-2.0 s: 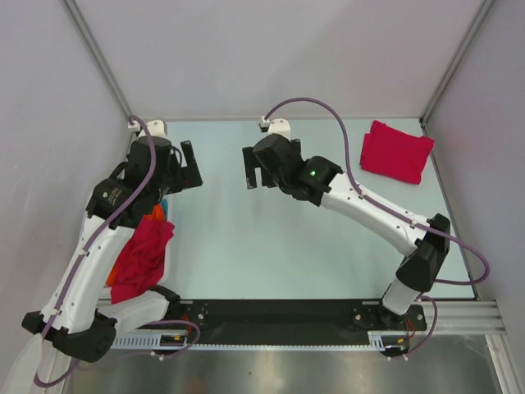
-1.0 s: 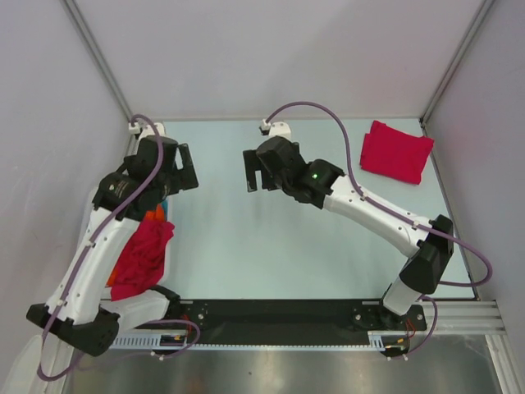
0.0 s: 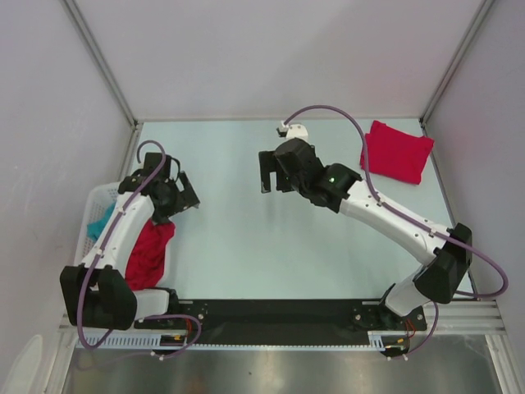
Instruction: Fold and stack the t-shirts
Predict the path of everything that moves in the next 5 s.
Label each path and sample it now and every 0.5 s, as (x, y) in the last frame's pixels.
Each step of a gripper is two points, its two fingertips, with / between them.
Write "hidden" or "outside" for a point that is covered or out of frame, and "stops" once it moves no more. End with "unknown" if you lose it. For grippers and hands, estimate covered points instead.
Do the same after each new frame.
crimson t-shirt: (139, 259) (145, 257) (151, 256) (157, 255) (170, 255) (180, 254) (180, 260) (165, 254) (164, 241) (190, 200) (186, 192)
white laundry basket: (120, 241) (125, 240) (131, 238) (136, 236) (150, 233) (164, 227) (165, 230) (153, 231) (144, 225) (173, 183) (168, 174)
teal t-shirt: (113, 227) (117, 226) (121, 224) (125, 223) (138, 214) (155, 208) (159, 213) hidden hidden (171, 162) (161, 158)
orange t-shirt: hidden hidden hidden (139, 250) (150, 246) (161, 241) (162, 246) (150, 244) (148, 234) hidden (166, 181)
robot's left gripper: (169, 221)/(195, 207) (160, 225)/(185, 209) (177, 224)/(181, 222) (178, 221)/(180, 219) (198, 219)/(201, 218) (211, 219)/(214, 218) (210, 227)/(214, 225) (182, 216)/(187, 214) (177, 208)/(182, 206) (208, 173)/(213, 173) (204, 168)/(208, 168)
robot's right gripper: (264, 179)/(294, 174) (270, 180)/(300, 175) (277, 177)/(308, 174) (279, 176)/(310, 172) (280, 174)/(311, 171) (281, 172)/(312, 169) (279, 171)/(310, 167) (282, 166)/(313, 163) (283, 166)/(314, 162) (281, 161)/(312, 158) (280, 159)/(311, 154)

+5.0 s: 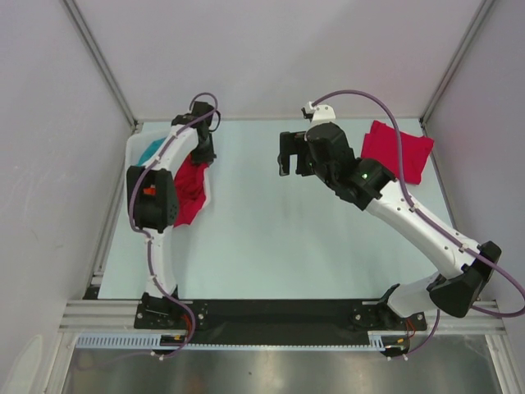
crimson t-shirt: (186, 191) (156, 211) (147, 231) (139, 252) (139, 265) (139, 264) (139, 261) (139, 262) (138, 267) stops
white laundry basket: (167, 173) (134, 194) (128, 210) (118, 230) (117, 242) stops
teal t-shirt: (161, 158) (126, 177) (119, 195) (111, 221) (111, 231) stops
orange t-shirt: (166, 181) (136, 202) (128, 221) (122, 239) (121, 248) (121, 247) stops
robot's left gripper: (202, 168)/(206, 167) (170, 184)/(175, 183) (167, 197)/(171, 196) (161, 224)/(169, 219) (149, 246)/(172, 229) (140, 243)/(166, 226) (149, 225)/(178, 212) (151, 229)/(181, 219) (159, 236)/(168, 233) (159, 247)/(170, 242) (157, 246)/(165, 242)
robot's right gripper: (280, 158)/(311, 154) (280, 158)/(312, 153) (282, 157)/(314, 152) (290, 158)/(322, 153) (293, 156)/(325, 152) (293, 156)/(325, 152) (293, 157)/(325, 153) (292, 157)/(324, 153) (293, 159)/(325, 155) (294, 164)/(326, 159) (295, 165)/(327, 161)

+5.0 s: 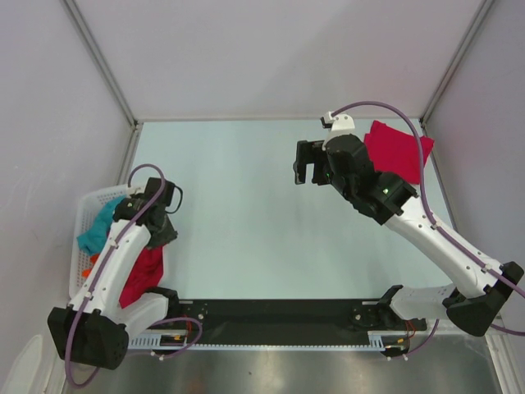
crimson t-shirt: (138, 271) (138, 270) (139, 264) (140, 257) (140, 261) (139, 265) (139, 266) (139, 264) (148, 217) (194, 193) (245, 199)
robot's left gripper: (157, 246)/(166, 242) (163, 242)/(163, 242) (154, 220)/(154, 220) (152, 160)/(152, 160) (146, 213)/(166, 207) (153, 237)/(172, 231) (160, 240)/(174, 236) (163, 233)/(163, 233) (141, 150)/(141, 150) (231, 128)/(231, 128) (283, 151)/(283, 151)
robot's right gripper: (295, 165)/(327, 161) (295, 165)/(327, 161) (295, 165)/(327, 161) (293, 166)/(324, 162) (293, 170)/(325, 165) (293, 173)/(324, 168) (293, 173)/(324, 168) (293, 174)/(324, 169) (293, 173)/(323, 169) (290, 178)/(320, 173) (288, 182)/(318, 176)

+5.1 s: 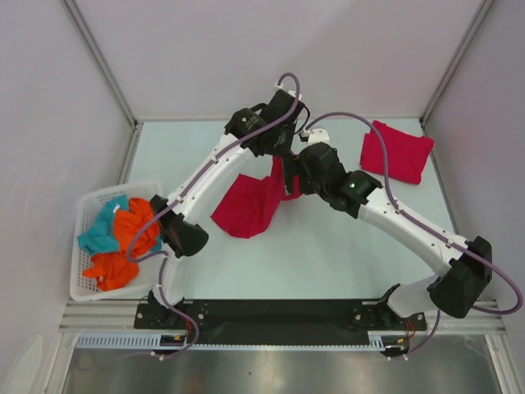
crimson t-shirt: (254, 200) (248, 198) (242, 198) (238, 199) (231, 192) (226, 198) (222, 203) (221, 202) (220, 196) (221, 187) (224, 185)
robot's left gripper: (282, 151)/(282, 151) (265, 153)/(265, 153) (238, 149)/(238, 149) (239, 154)/(239, 154) (215, 157)/(215, 157) (203, 177)/(203, 177) (195, 172)/(195, 172) (195, 171)/(195, 171) (197, 154)/(197, 154) (208, 139)/(208, 139) (214, 136)/(214, 136)
robot's right gripper: (288, 181)/(317, 176) (279, 182)/(308, 176) (273, 175)/(301, 169) (278, 175)/(307, 168) (271, 180)/(298, 172) (259, 160)/(267, 158) (239, 131)/(239, 131) (294, 114)/(294, 114) (270, 131)/(270, 131) (251, 158)/(252, 158) (244, 157)/(254, 161)

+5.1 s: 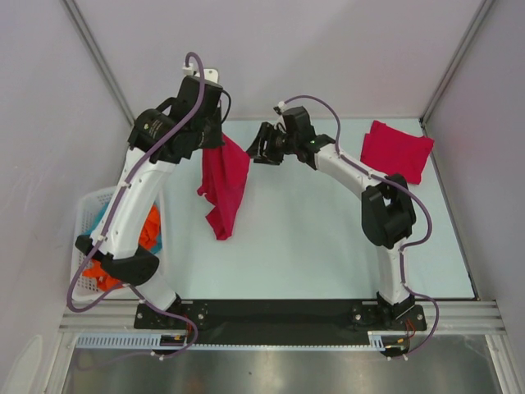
crimson t-shirt: (224, 185) (225, 185) (225, 185) (226, 185) (223, 188) (223, 189) (225, 188) (229, 191) (233, 195) (233, 191) (231, 187)
robot's left gripper: (214, 136)/(214, 136) (221, 132)/(221, 132) (222, 132)/(222, 132) (220, 132)/(220, 132) (208, 144)/(208, 144) (214, 144)/(214, 144) (221, 141)/(221, 141) (225, 144)/(225, 144) (235, 150)/(235, 150) (231, 145)/(231, 145) (224, 142)/(224, 142)
robot's right gripper: (244, 157)/(254, 161) (241, 163)/(251, 167) (242, 170)/(253, 173) (235, 181)/(246, 183) (238, 163)/(249, 165) (236, 164)/(247, 165) (239, 174)/(251, 175) (239, 167)/(250, 167) (242, 164)/(242, 164) (259, 141)/(259, 141) (266, 126)/(266, 126)

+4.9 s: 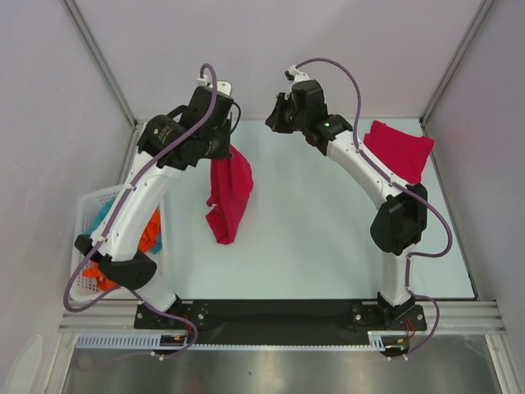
crimson t-shirt: (230, 192) (235, 171) (233, 171) (239, 180) (260, 195) (267, 198) (268, 198) (268, 199) (268, 198) (288, 195) (310, 192)
robot's left gripper: (222, 147)/(222, 147) (230, 119)/(230, 119) (224, 123)/(224, 123) (235, 131)/(235, 131) (254, 139)/(284, 143) (218, 136)/(251, 136) (203, 139)/(237, 135) (201, 141)/(234, 138) (201, 142)/(235, 139) (215, 150)/(246, 149) (231, 154)/(260, 152)
robot's right gripper: (267, 123)/(267, 123) (266, 132)/(266, 132) (257, 143)/(267, 143) (251, 143)/(261, 143) (287, 123)/(298, 124) (281, 141)/(293, 142) (277, 199)/(287, 198) (265, 200)/(272, 199) (271, 192)/(271, 192) (287, 164)/(287, 164) (303, 145)/(303, 145)

